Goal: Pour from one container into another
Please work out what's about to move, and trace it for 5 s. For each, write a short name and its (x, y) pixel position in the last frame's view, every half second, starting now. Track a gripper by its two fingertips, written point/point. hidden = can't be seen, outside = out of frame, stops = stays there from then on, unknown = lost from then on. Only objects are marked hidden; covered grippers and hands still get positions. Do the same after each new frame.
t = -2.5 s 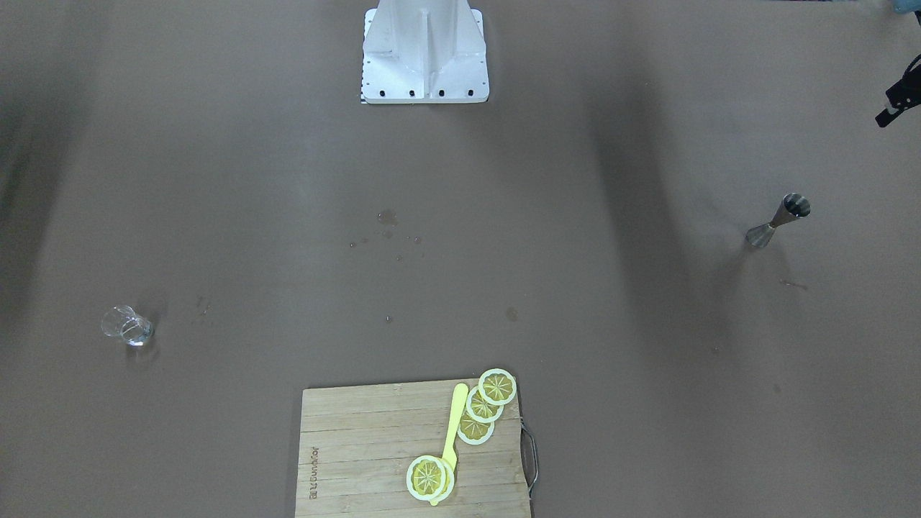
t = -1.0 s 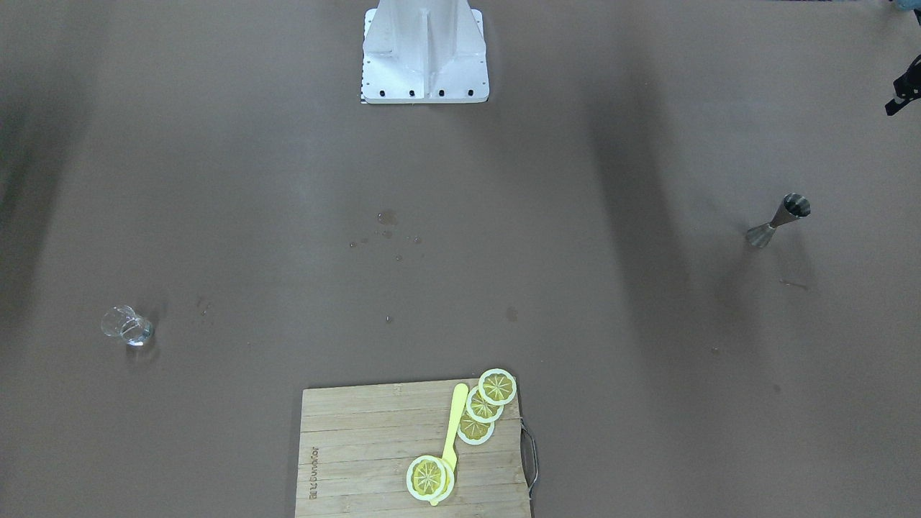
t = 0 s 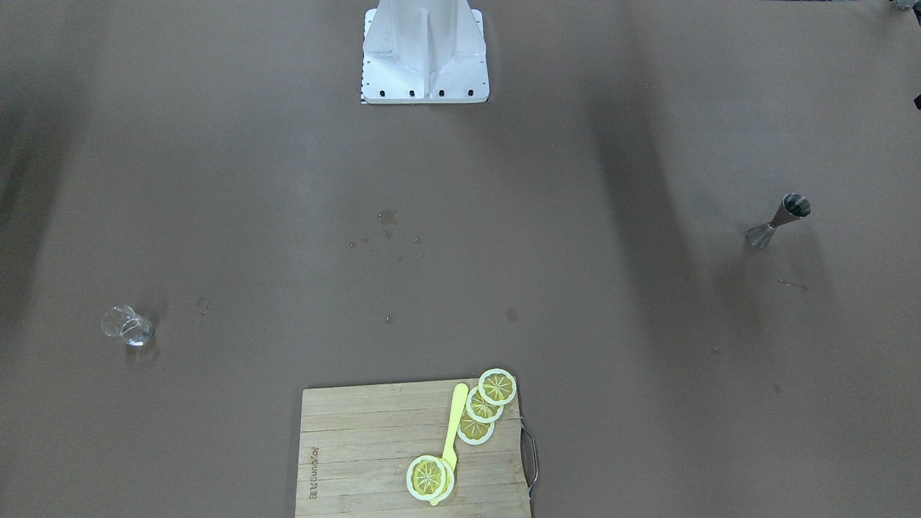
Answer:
robot's left gripper: outside/(919, 107) outside outside outside outside outside outside outside outside/(918, 178) outside/(893, 188) outside/(860, 186)
robot's right gripper: outside outside outside outside outside outside outside (21, 232)/outside (58, 226)/(22, 271) (58, 221)/(23, 269) (41, 240)/(8, 290)

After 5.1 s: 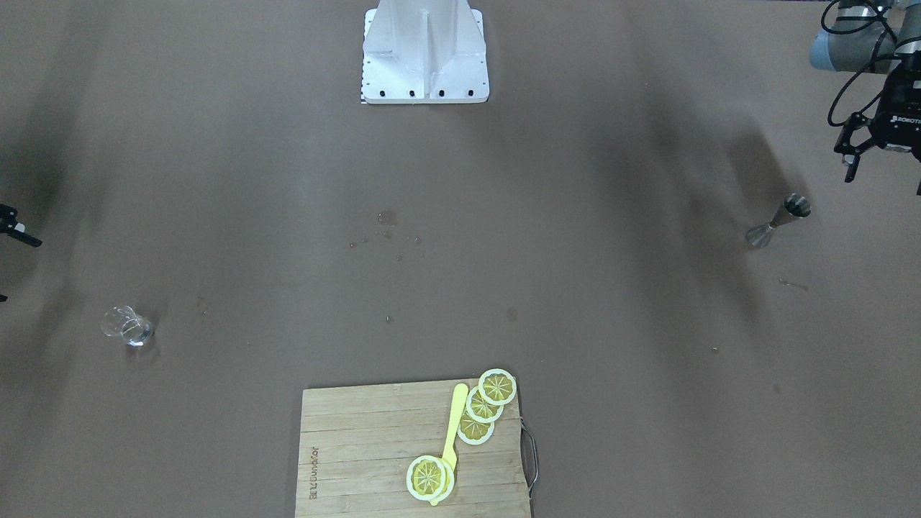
robot's left gripper: (920, 196)/(852, 184) (869, 188)/(810, 174) (839, 169)/(788, 158) (812, 162)/(766, 151) (804, 159)/(759, 150) (799, 167)/(754, 160) (809, 180)/(766, 179) (804, 191)/(762, 192) (802, 206)/(761, 211) (803, 223)/(764, 230) (801, 231)/(768, 238)
robot's right gripper: (39, 248)/(7, 298) (39, 275)/(9, 326) (64, 289)/(38, 342) (85, 303)/(61, 357) (113, 303)/(92, 355) (133, 300)/(115, 352) (138, 301)/(121, 349) (145, 305)/(130, 348) (147, 310)/(135, 345) (145, 314)/(134, 343) (139, 319)/(129, 346)

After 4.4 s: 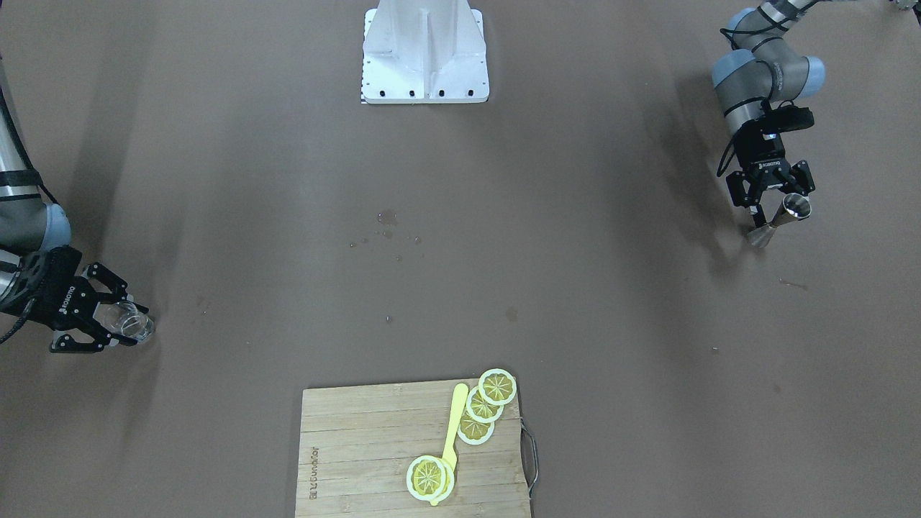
small clear glass cup: (127, 322) (115, 330) (103, 339) (98, 347) (112, 348) (125, 349) (134, 337) (148, 320) (169, 295) (191, 270) (213, 254)
steel double-cone jigger: (777, 222) (777, 222) (777, 222) (777, 222) (774, 219) (770, 216) (725, 214) (675, 223) (616, 249) (556, 275) (513, 282)
robot's left gripper: (803, 221)/(764, 228) (802, 230)/(767, 238) (798, 233)/(769, 240) (795, 235)/(768, 240) (786, 238)/(773, 241) (777, 235)/(767, 237) (744, 231)/(733, 232) (682, 239)/(670, 240) (597, 262)/(584, 262) (556, 307)/(542, 307) (519, 317)/(505, 316)
robot's right gripper: (145, 313)/(134, 343) (140, 318)/(130, 345) (129, 330)/(116, 358) (122, 342)/(108, 372) (133, 353)/(118, 384) (152, 343)/(137, 377) (161, 329)/(146, 363) (167, 319)/(153, 354) (182, 305)/(168, 340) (217, 269)/(203, 303) (230, 249)/(219, 281)

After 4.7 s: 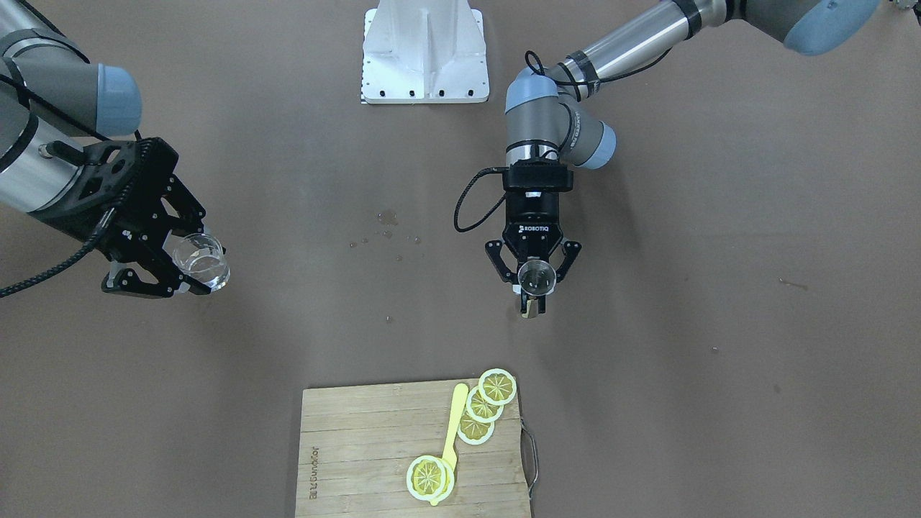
small clear glass cup: (199, 260) (221, 250) (244, 240) (279, 242) (314, 244) (349, 246) (360, 243) (372, 240) (372, 236) (364, 232) (357, 230)
steel double-cone jigger: (534, 285) (500, 280) (469, 276) (459, 272) (450, 267) (441, 263) (431, 259) (421, 255) (415, 253) stops
robot's left gripper: (542, 316)/(527, 315) (502, 315)/(487, 314) (475, 306)/(461, 304) (460, 298)/(446, 296) (458, 296)/(444, 294) (447, 293)/(433, 290) (433, 289)/(420, 286) (421, 285)/(408, 281) stops
robot's right gripper: (220, 257)/(207, 291) (236, 245)/(228, 276) (254, 239)/(247, 271) (296, 249)/(291, 283) (324, 253)/(321, 287) (346, 248)/(344, 283) (356, 242)/(355, 276) (366, 239)/(366, 274) (362, 234)/(363, 268) (353, 225)/(354, 260) (345, 219)/(345, 254)

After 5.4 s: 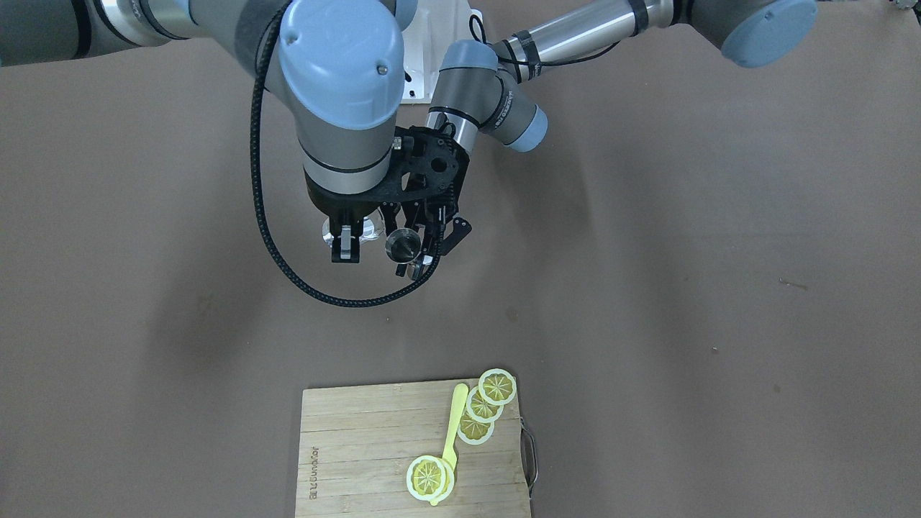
small clear glass cup: (353, 229) (360, 231) (358, 232) (354, 232) (361, 233) (363, 235) (356, 235) (341, 234) (261, 232) (182, 229) (153, 238)
steel double-cone jigger: (410, 255) (410, 255) (410, 255) (410, 255) (410, 255) (410, 254) (410, 254) (417, 255) (477, 266) (538, 278) (617, 256)
robot's left gripper: (414, 283)/(401, 279) (414, 283)/(401, 279) (413, 283)/(400, 279) (413, 283)/(400, 279) (414, 283)/(400, 279) (414, 283)/(401, 279) (414, 283)/(401, 280) (414, 282)/(400, 278) (432, 290)/(418, 287) (538, 309)/(524, 307) (670, 295)/(656, 293)
robot's right gripper: (347, 216)/(346, 251) (356, 218)/(355, 252) (352, 215)/(352, 249) (345, 215)/(346, 250) (354, 219)/(355, 254) (358, 220)/(360, 256) (372, 221)/(376, 256) (334, 220)/(336, 255) (262, 217)/(260, 252) (189, 225)/(186, 257) (147, 222)/(144, 252)

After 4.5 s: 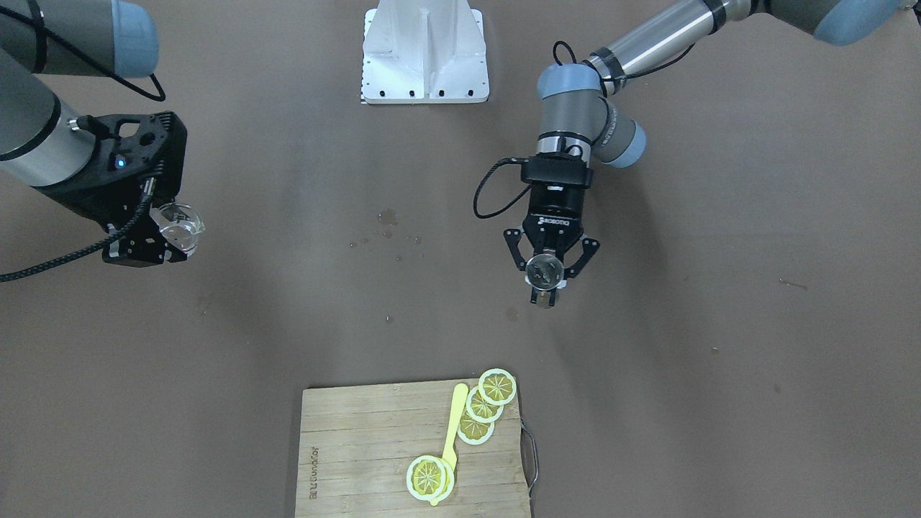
small clear glass cup: (174, 229) (151, 239) (128, 249) (104, 259) (99, 274) (95, 289) (95, 294) stops
steel double-cone jigger: (544, 279) (625, 254) (705, 229) (786, 204) (798, 203) (808, 203) (811, 205) (811, 207) (809, 209) (805, 210) (801, 212)
robot's left gripper: (551, 309)/(537, 307) (681, 293)/(667, 291) (778, 268)/(764, 268) (795, 226)/(782, 227) (803, 215)/(792, 216) (815, 220)/(804, 222) (824, 224)/(814, 226) (823, 226)/(813, 228) (815, 228)/(806, 231) stops
robot's right gripper: (184, 225)/(180, 257) (145, 222)/(141, 251) (124, 238)/(121, 264) (122, 258)/(118, 283) (118, 272)/(113, 297) (110, 284)/(105, 309) stops

